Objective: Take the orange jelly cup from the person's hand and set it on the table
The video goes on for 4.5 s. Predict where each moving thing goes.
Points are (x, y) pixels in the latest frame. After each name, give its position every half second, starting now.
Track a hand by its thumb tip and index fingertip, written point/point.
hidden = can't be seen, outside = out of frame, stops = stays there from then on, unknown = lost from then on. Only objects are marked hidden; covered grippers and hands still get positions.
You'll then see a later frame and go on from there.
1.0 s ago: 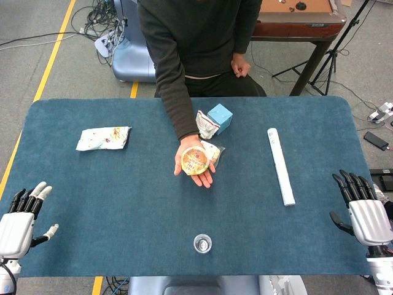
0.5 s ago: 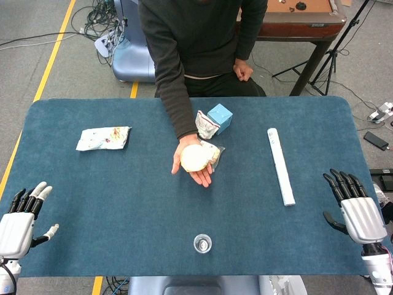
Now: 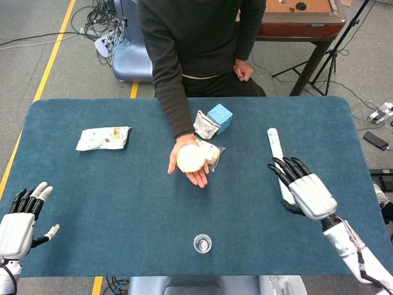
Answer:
orange jelly cup: (190, 159) (191, 160) (191, 162) (189, 162) (193, 162) (233, 165) (251, 173) (249, 177) stops
left robot hand: (58, 226)/(52, 187) (55, 227)/(47, 188) (51, 229)/(43, 190) (49, 229)/(41, 191) (48, 229)/(39, 192) (51, 229)/(43, 191) (52, 230)/(44, 192) (50, 230)/(42, 192) (48, 229)/(39, 191) (55, 227)/(48, 188)
right robot hand: (283, 202)/(268, 165) (235, 188)/(215, 155) (203, 177)/(182, 146) (192, 178)/(171, 149) (194, 175)/(179, 152) (232, 178)/(220, 154) (250, 186)/(237, 163) (247, 190)/(232, 164) (271, 184)/(259, 155) (321, 201)/(316, 168)

